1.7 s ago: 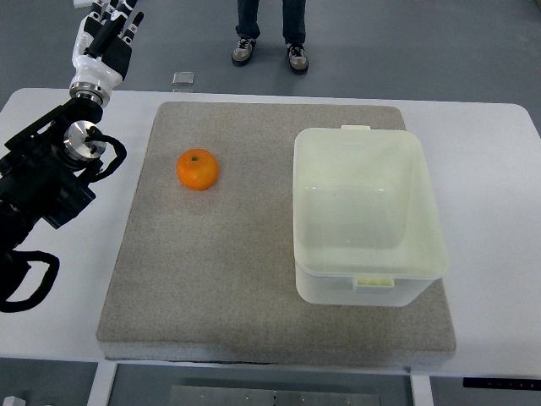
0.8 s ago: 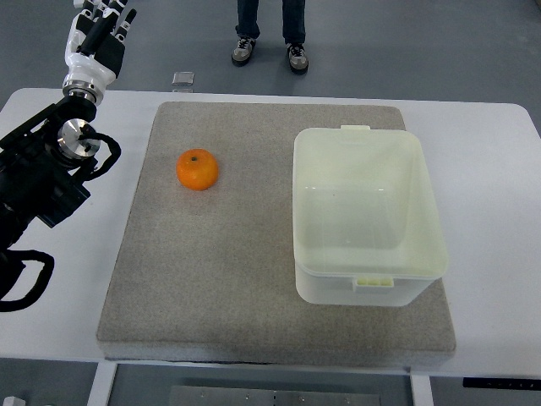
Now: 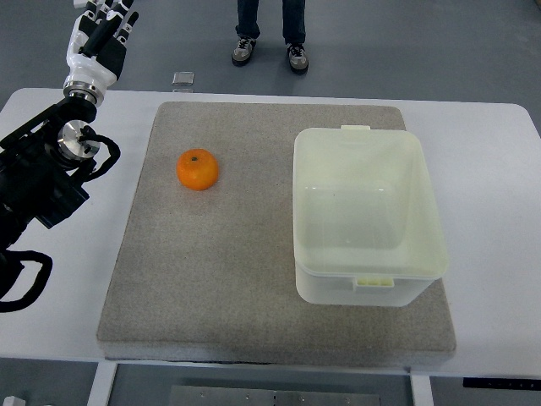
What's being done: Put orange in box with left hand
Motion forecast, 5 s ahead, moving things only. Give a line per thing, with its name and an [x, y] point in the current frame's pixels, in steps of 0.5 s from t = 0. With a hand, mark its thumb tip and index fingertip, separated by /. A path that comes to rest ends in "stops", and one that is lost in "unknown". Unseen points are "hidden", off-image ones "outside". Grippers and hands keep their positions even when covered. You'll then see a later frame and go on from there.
orange: [198, 169] [198, 169] [198, 169] [198, 169] [198, 169] [198, 169] [198, 169] [193, 172] [196, 162] [200, 131] [223, 88]
left robot hand: [121, 15]/[112, 0] [144, 64]/[154, 31] [167, 112]/[195, 62] [169, 148]/[214, 99] [166, 173]/[220, 135] [173, 187]/[226, 155] [181, 195]/[228, 166] [178, 194]/[220, 176] [184, 185]/[220, 167] [190, 156]/[225, 135] [216, 117]/[251, 90]

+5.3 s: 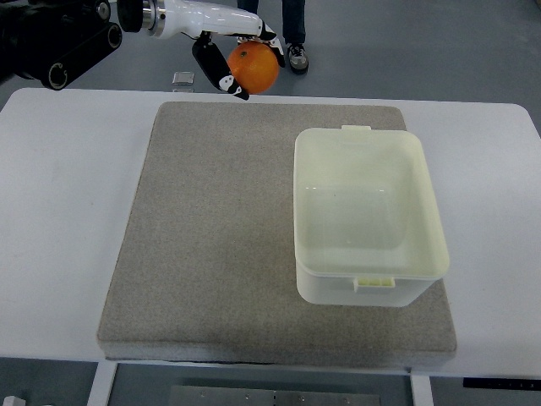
orange: [253, 68] [314, 110] [349, 141] [351, 155] [358, 172] [352, 200] stops
left robot hand: [247, 99]/[283, 66] [299, 143]/[349, 116] [328, 174]/[387, 152] [330, 186]/[389, 167] [336, 202]/[394, 184] [326, 209]/[410, 181] [316, 196]/[406, 162] [266, 139]/[339, 97] [195, 96]/[251, 48] [175, 94]/[201, 25] [187, 90]/[188, 21]

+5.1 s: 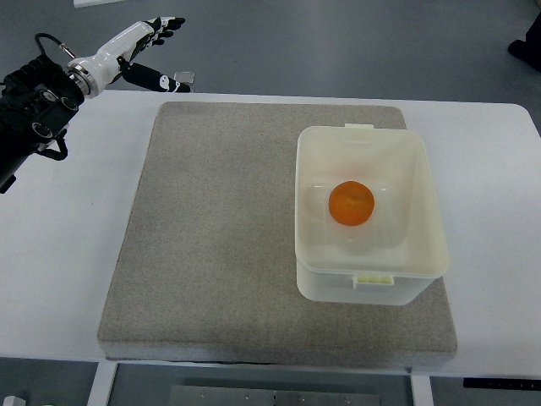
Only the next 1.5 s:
left robot hand: [189, 90]/[185, 20] [174, 59]/[148, 8] [147, 26]/[111, 0] [138, 19]/[105, 1]

